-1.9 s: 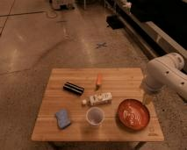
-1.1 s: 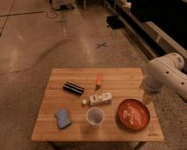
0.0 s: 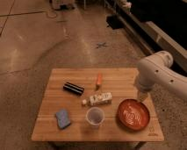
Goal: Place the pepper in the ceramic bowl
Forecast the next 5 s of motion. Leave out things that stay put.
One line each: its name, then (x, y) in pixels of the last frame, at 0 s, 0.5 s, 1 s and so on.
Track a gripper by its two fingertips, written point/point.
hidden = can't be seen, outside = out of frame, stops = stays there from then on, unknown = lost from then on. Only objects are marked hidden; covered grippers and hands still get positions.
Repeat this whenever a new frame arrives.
robot's right gripper: (136, 103)/(130, 86) (128, 98)/(121, 83) (125, 94)/(116, 80) (119, 90)/(110, 77) (114, 86)/(105, 75) (109, 85)/(101, 74) (107, 85)/(99, 75) (104, 87)/(96, 77) (104, 88)/(96, 79) stops

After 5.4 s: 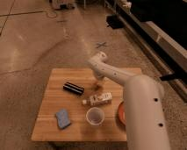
orange pepper: (99, 81) (99, 80) (100, 80) (103, 81) (107, 81) (111, 82) (114, 84) (117, 87) (121, 92) (124, 97) (126, 99)
robot's right gripper: (102, 87)/(95, 80) (100, 86)/(97, 82) (101, 86)/(98, 82) (103, 86)/(100, 82) (108, 86)/(104, 82) (110, 87)/(106, 83) (113, 88)/(109, 84) (117, 92)/(113, 87) (121, 97)/(117, 92) (124, 102)/(121, 97) (126, 105)/(122, 99)

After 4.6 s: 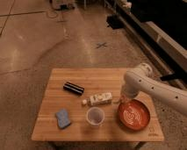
orange pepper: (125, 98) (126, 100) (127, 101) (128, 102) (128, 103) (129, 104) (129, 105) (129, 106) (129, 106) (129, 107) (129, 110)
robot's right gripper: (125, 104)/(121, 98) (126, 105)/(122, 99) (126, 106)/(122, 101) (127, 107)/(123, 102) (127, 108)/(123, 102) (127, 109)/(123, 103) (127, 109)/(124, 104) (127, 110)/(124, 104) (129, 113)/(123, 103) stops

